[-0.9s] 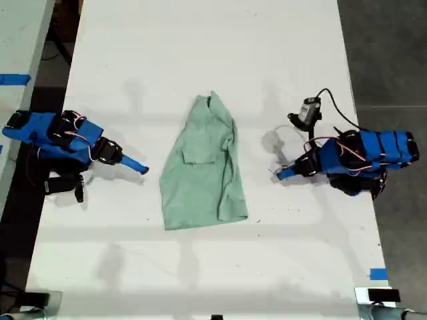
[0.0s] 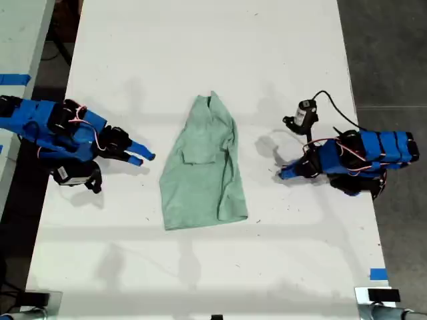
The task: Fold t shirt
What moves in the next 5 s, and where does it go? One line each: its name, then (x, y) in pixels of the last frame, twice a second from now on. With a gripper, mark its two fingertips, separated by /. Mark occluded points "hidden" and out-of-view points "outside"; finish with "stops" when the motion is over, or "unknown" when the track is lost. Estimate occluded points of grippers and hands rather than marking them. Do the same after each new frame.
robot's left gripper: (147, 165)/(153, 161) (161, 205)/(172, 203) (163, 203)/(166, 203) (163, 201)/(163, 201) (176, 207)/(176, 207) (209, 196)/(209, 196) (212, 191)/(224, 192) (161, 149)/(161, 148) (146, 152)/(146, 152) (147, 137)/(147, 137) (147, 137)/(147, 137)
robot's right gripper: (284, 173)/(283, 175) (284, 173)/(283, 175) (284, 173)/(283, 175) (284, 173)/(283, 175) (284, 173)/(283, 175) (284, 173)/(283, 175) (284, 173)/(283, 174) (284, 173)/(283, 174) (284, 173)/(283, 174) (284, 172)/(283, 174) (286, 156)/(284, 156)

